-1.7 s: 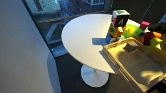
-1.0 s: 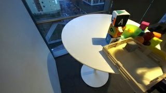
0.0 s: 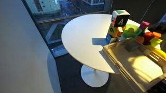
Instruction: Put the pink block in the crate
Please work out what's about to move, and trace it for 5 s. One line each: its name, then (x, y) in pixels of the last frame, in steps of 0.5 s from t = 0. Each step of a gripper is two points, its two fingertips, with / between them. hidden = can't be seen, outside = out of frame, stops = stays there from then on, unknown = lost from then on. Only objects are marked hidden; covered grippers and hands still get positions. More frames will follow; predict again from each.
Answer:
pink block: (144, 26) (144, 26) (144, 26) (144, 26) (144, 26) (144, 26) (144, 26) (144, 26) (144, 26) (146, 23) (148, 23)
gripper: outside outside/(159, 9) (161, 9)/(153, 13) (156, 13)/(151, 17) (150, 16)/(146, 19) (149, 16)/(145, 19) (148, 18)/(144, 21) (146, 21)/(141, 24) (143, 24)/(140, 26) (144, 21)/(141, 23) (147, 20)/(144, 22)

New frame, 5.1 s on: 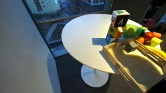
pink block: (149, 23) (150, 28) (149, 30) (149, 30) (147, 31) (144, 34) (140, 38) (137, 42) (133, 44) (128, 46) (122, 48)
gripper: (148, 21)/(145, 23) (149, 26)/(145, 28) (149, 28)/(145, 30) (149, 28)/(144, 30) (146, 29)/(143, 31) (143, 32)/(140, 34) (139, 35)/(136, 38) (136, 38)/(131, 41) (133, 41)/(129, 44) (129, 42)/(124, 45) (130, 40)/(123, 44)

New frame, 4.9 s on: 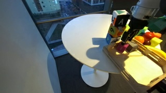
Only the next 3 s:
gripper: (129, 41)/(123, 45) (134, 37)/(126, 42) (141, 29)/(132, 34) (151, 22)/(143, 27) outside/(161, 20) outside outside

